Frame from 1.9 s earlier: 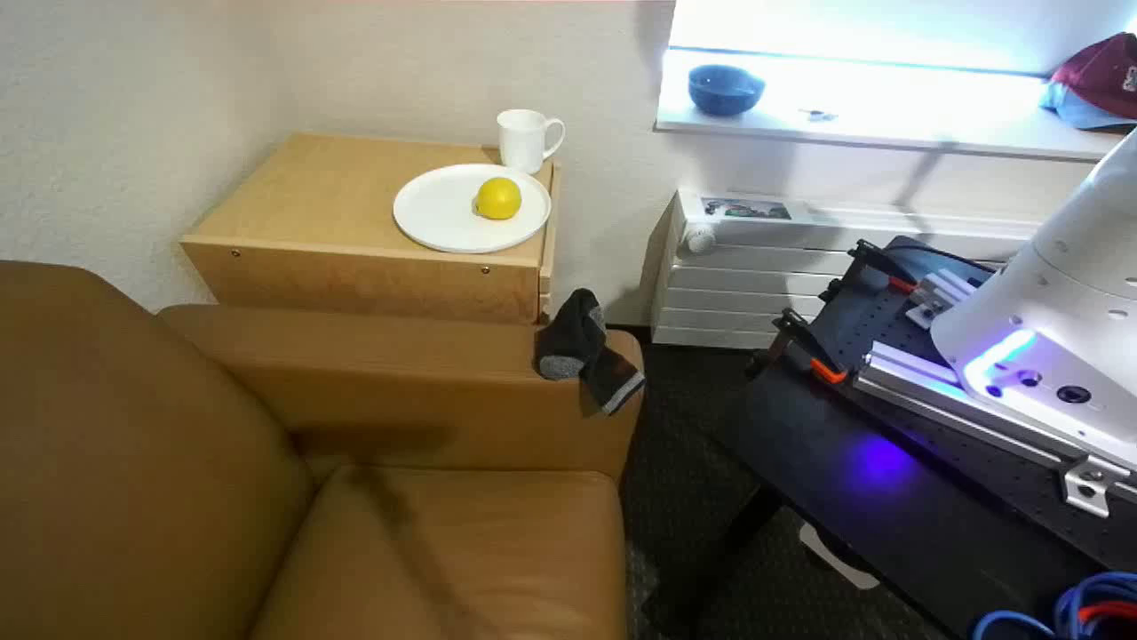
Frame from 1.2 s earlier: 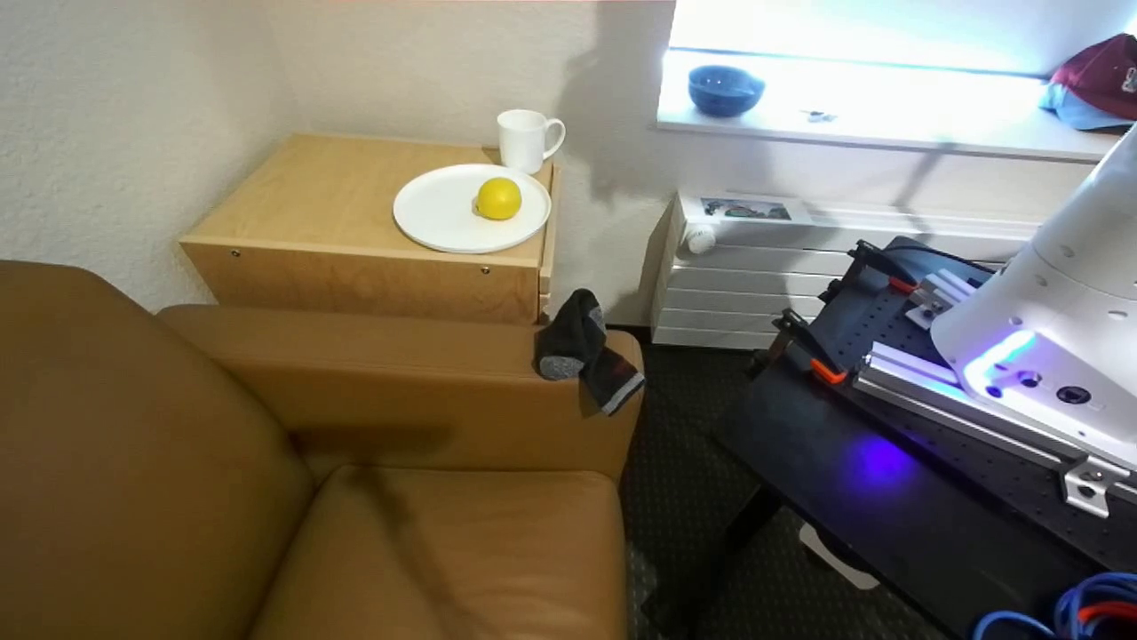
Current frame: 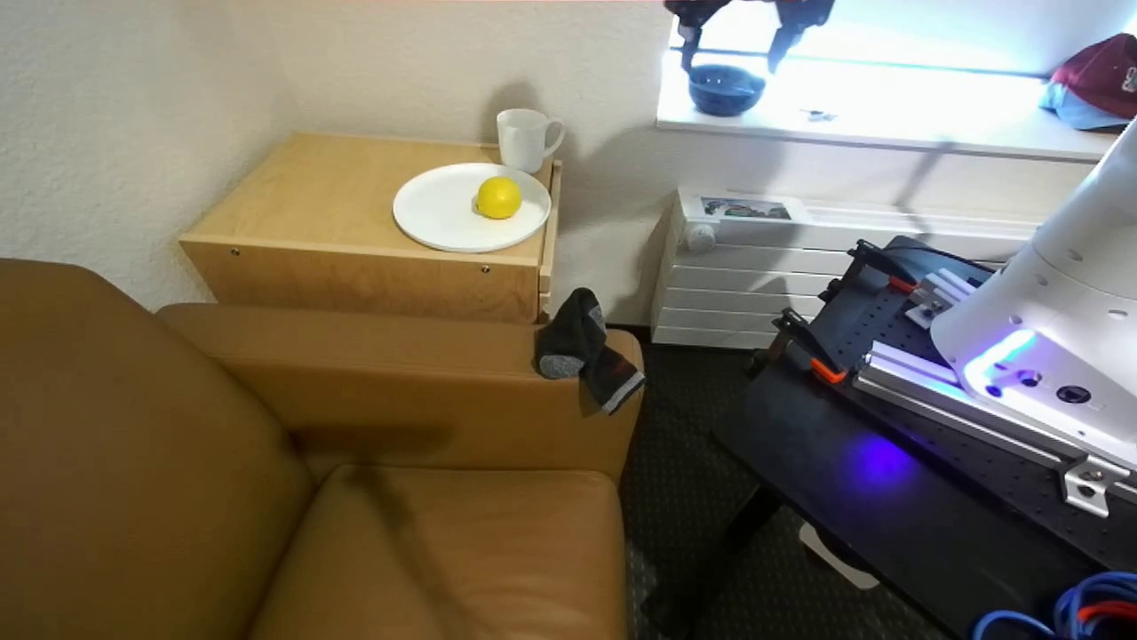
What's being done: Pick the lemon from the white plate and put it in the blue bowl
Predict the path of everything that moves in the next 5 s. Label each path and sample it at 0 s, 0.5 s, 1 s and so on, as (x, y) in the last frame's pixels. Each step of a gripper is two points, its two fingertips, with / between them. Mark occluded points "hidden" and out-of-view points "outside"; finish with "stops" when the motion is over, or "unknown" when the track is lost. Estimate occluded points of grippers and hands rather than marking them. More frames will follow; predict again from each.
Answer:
gripper: (762, 69)/(686, 67) (640, 67)/(560, 44) (628, 94)/(554, 74) (531, 118)/(477, 85) (512, 126)/(465, 90) (504, 166)/(482, 129) (494, 175)/(487, 139) (499, 180)/(498, 147) (509, 199)/(513, 169) (509, 208)/(514, 177) (501, 209)/(510, 178)

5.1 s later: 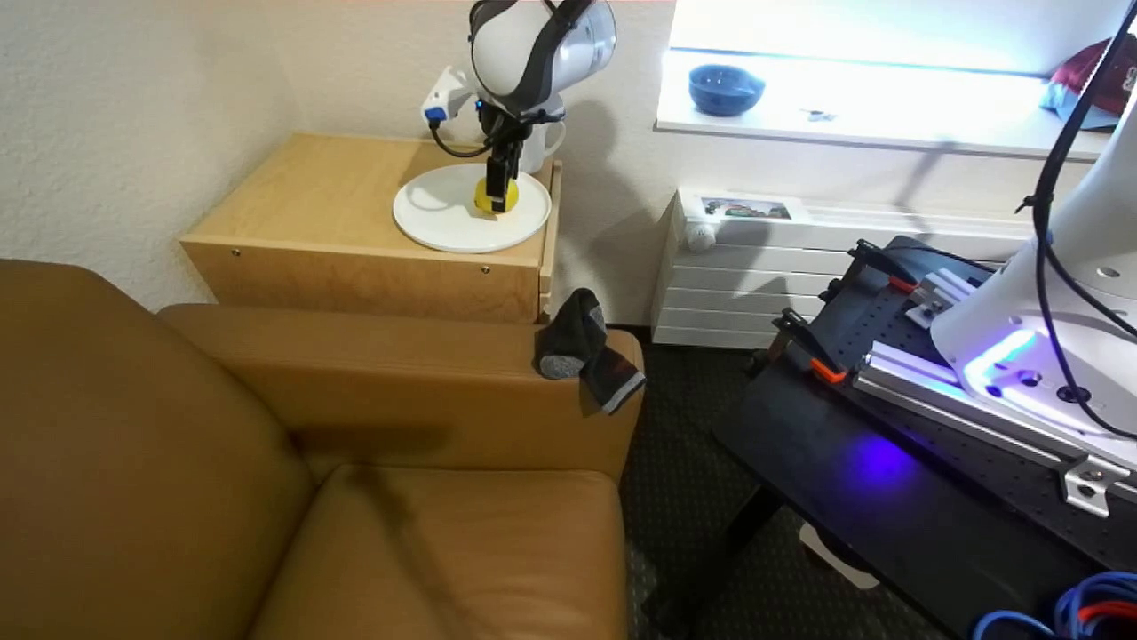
yellow lemon: (496, 194) (494, 190) (491, 188) (499, 172) (529, 103) hidden hidden hidden (737, 11) (742, 37) (748, 68)
gripper: (500, 209)/(509, 178) (496, 209)/(505, 179) (494, 202)/(501, 180) (500, 196)/(506, 174) (542, 100)/(543, 80) outside outside outside (731, 13)/(755, 15) (722, 29)/(748, 32) (732, 70)/(758, 73)

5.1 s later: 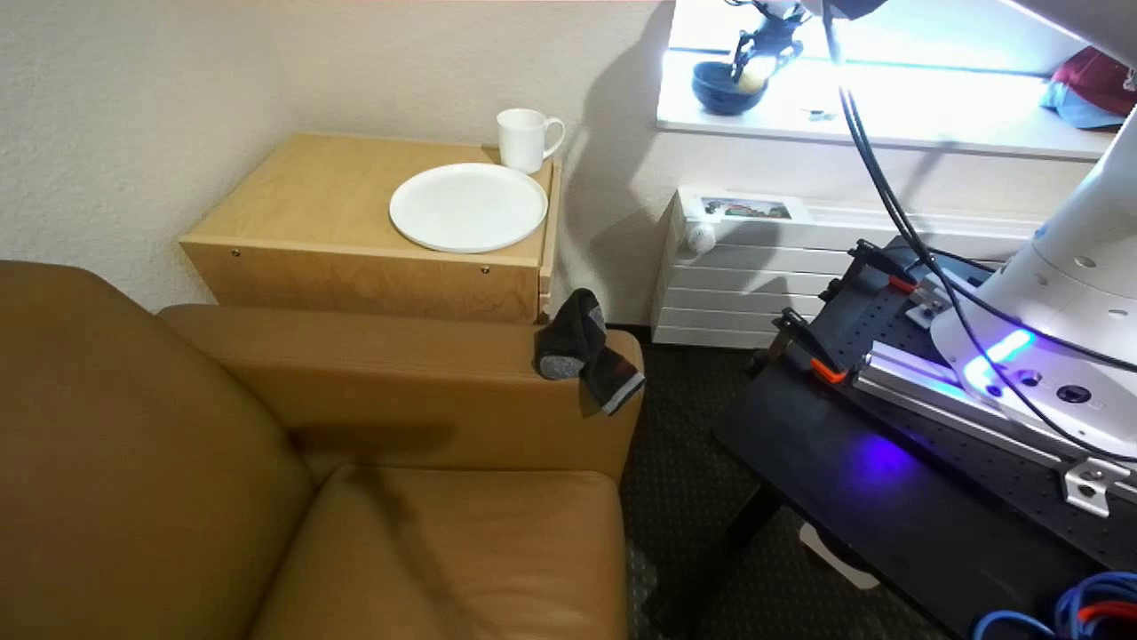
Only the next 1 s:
gripper: (736, 80)/(763, 83) (730, 79)/(766, 84) (735, 55)/(771, 63)

